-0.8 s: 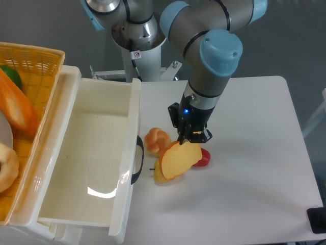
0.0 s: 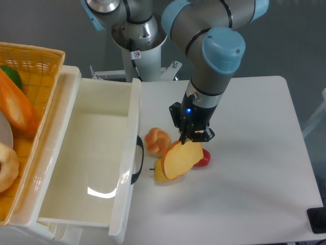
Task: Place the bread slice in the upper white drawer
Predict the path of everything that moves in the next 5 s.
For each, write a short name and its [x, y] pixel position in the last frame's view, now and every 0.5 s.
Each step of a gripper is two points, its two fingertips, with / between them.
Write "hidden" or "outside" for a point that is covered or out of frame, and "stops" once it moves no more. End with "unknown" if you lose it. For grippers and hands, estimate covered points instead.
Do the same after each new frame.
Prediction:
bread slice: [181, 159] [181, 154] [177, 140] [157, 126] [134, 121] [110, 118] [98, 121] [94, 128] [86, 175] [94, 195] [97, 197]
gripper: [185, 141]/[185, 141] [184, 137]/[184, 137] [178, 122]/[178, 122] [156, 103]/[156, 103] [127, 94]/[127, 94] [107, 93]/[107, 93] [96, 99]/[93, 98] [93, 108]/[86, 104] [104, 114]/[82, 102] [149, 116]/[116, 101] [174, 120]/[139, 105]

